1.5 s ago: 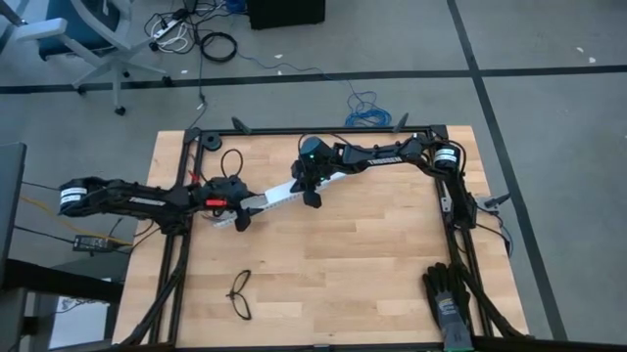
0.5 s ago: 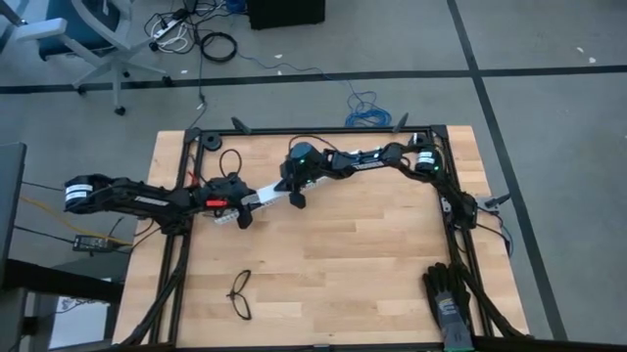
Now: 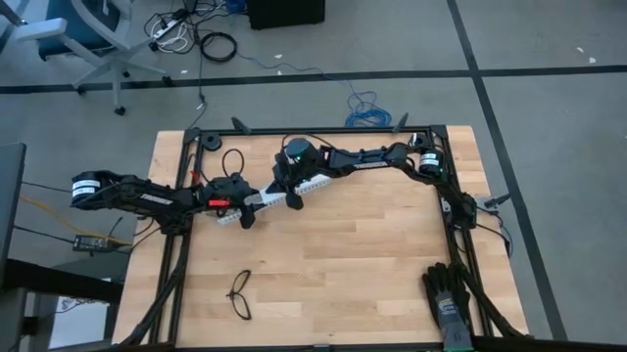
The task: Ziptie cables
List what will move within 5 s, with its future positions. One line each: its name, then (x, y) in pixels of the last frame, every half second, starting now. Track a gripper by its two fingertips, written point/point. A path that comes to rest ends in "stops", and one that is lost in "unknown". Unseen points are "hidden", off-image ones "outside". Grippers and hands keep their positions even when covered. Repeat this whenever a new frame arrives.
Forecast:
white slotted cable duct: (294, 187) (294, 187) (293, 187) (293, 188) (293, 188) (293, 187) (293, 186) (298, 184) (322, 182) (343, 180) (348, 174)
bundle of thin wires: (281, 188) (281, 188) (280, 188) (280, 189) (280, 189) (280, 189) (281, 188) (286, 186) (310, 183) (330, 180) (336, 175)
robot's left gripper: (262, 193)/(267, 205) (264, 189)/(269, 204) (254, 188)/(260, 202) (244, 189)/(251, 203) (246, 187)/(253, 200) (240, 185)/(247, 199) (233, 194)/(241, 202) (238, 207)/(242, 211) (266, 201)/(266, 202) (288, 189)/(288, 191) (296, 182)/(297, 184)
robot's right gripper: (266, 193)/(266, 193) (268, 191)/(268, 191) (279, 182)/(279, 182) (284, 184)/(284, 184) (292, 187)/(292, 187) (298, 187)/(298, 187) (323, 183)/(323, 183) (326, 188)/(326, 188) stops

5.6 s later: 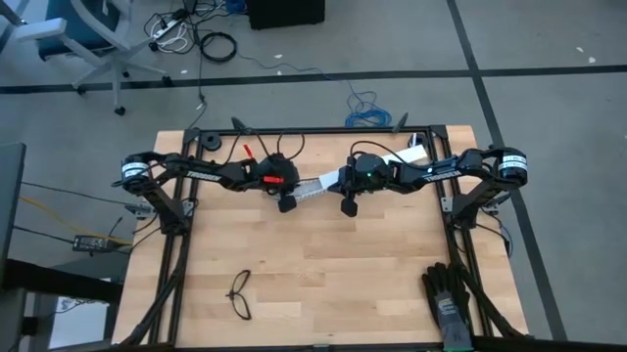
white slotted cable duct: (352, 173) (351, 173) (351, 174) (351, 174) (351, 174) (351, 174) (351, 173) (351, 173) (350, 173) (343, 175) (339, 177)
bundle of thin wires: (339, 174) (338, 174) (338, 175) (338, 175) (338, 175) (339, 175) (338, 174) (338, 173) (337, 173) (331, 174) (326, 176)
robot's left gripper: (299, 182)/(300, 185) (296, 179)/(298, 188) (285, 186)/(287, 194) (293, 182)/(296, 191) (298, 179)/(301, 192) (304, 183)/(309, 200) (304, 180)/(309, 198) (305, 178)/(311, 196) (301, 176)/(308, 194) stops
robot's right gripper: (328, 190)/(328, 190) (328, 188)/(328, 188) (331, 184)/(331, 184) (331, 187)/(331, 187) (331, 186)/(331, 186) (331, 185)/(331, 185) (333, 182)/(333, 182) (333, 181)/(333, 181) (333, 181)/(333, 181) (330, 182)/(330, 182) (315, 181)/(315, 181)

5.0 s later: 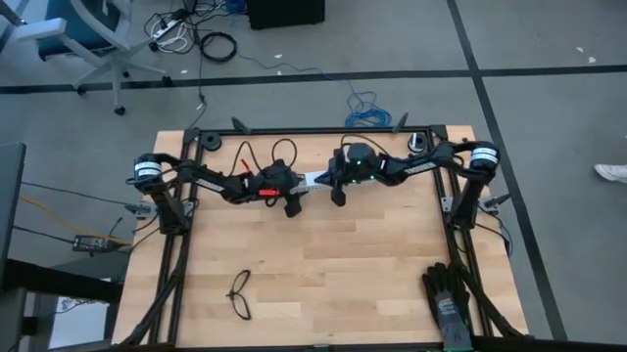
robot's left gripper: (303, 179)/(308, 191) (296, 175)/(300, 187) (291, 174)/(295, 187) (293, 172)/(298, 185) (293, 171)/(300, 187) (290, 171)/(296, 187) (286, 173)/(291, 189) (287, 175)/(291, 186) (288, 175)/(291, 186) (289, 174)/(293, 186) (294, 170)/(299, 186)
robot's right gripper: (315, 181)/(315, 181) (319, 180)/(319, 180) (319, 181)/(319, 181) (319, 181)/(319, 181) (319, 184)/(319, 184) (319, 185)/(319, 185) (319, 185)/(319, 185) (320, 178)/(320, 178) (300, 185)/(300, 185) (308, 177)/(308, 177) (314, 176)/(314, 176)

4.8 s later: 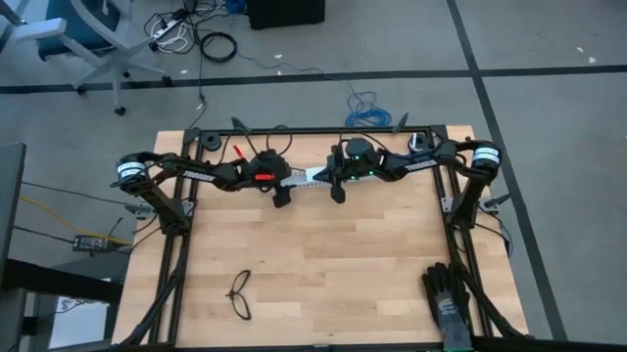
robot's left gripper: (291, 170)/(296, 185) (297, 173)/(302, 188) (301, 171)/(306, 186) (299, 161)/(303, 176) (296, 164)/(300, 178) (297, 168)/(301, 180) (299, 169)/(301, 178) (299, 169)/(301, 178) (299, 170)/(302, 180) (300, 170)/(304, 183) (305, 173)/(309, 189)

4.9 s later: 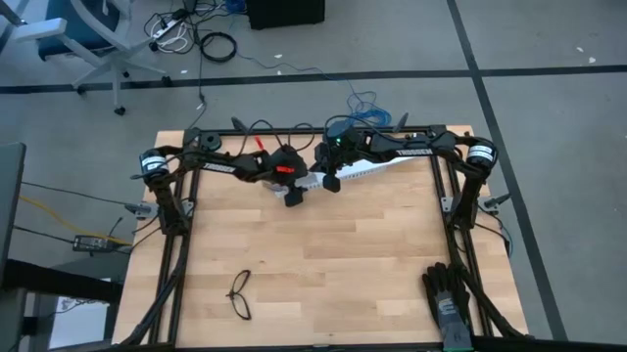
robot's left gripper: (304, 174)/(307, 190) (307, 171)/(310, 188) (311, 166)/(314, 183) (319, 160)/(325, 176) (319, 160)/(325, 179) (313, 166)/(318, 186) (304, 170)/(310, 188) (306, 171)/(310, 186) (311, 171)/(315, 183) stops
robot's right gripper: (310, 170)/(310, 170) (320, 171)/(320, 171) (336, 173)/(336, 173) (336, 174)/(336, 174) (336, 176)/(336, 176) (335, 179)/(335, 179) (335, 180)/(335, 180) (331, 171)/(331, 171) (332, 170)/(332, 170) (322, 178)/(322, 178) (338, 168)/(338, 168)

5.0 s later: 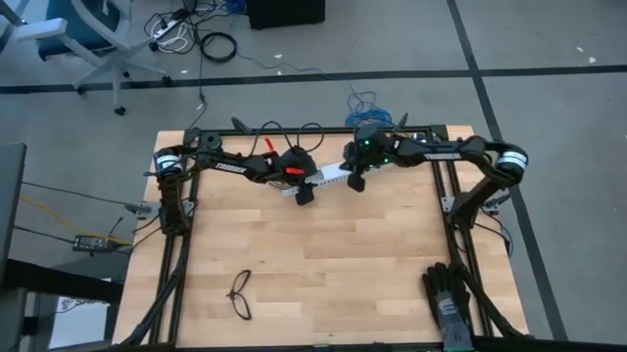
robot's left gripper: (312, 173)/(316, 185) (313, 174)/(316, 187) (314, 171)/(317, 184) (313, 171)/(317, 184) (312, 166)/(318, 184) (317, 166)/(322, 188) (303, 169)/(307, 192) (292, 162)/(298, 182) (289, 150)/(297, 169) (290, 151)/(299, 168) (295, 148)/(305, 163)
robot's right gripper: (338, 168)/(338, 168) (320, 181)/(320, 181) (326, 172)/(326, 172) (332, 176)/(332, 176) (333, 178)/(333, 178) (334, 181)/(334, 181) (339, 184)/(339, 184) (342, 174)/(342, 174) (345, 168)/(345, 168) (345, 168)/(345, 168) (343, 173)/(343, 173)

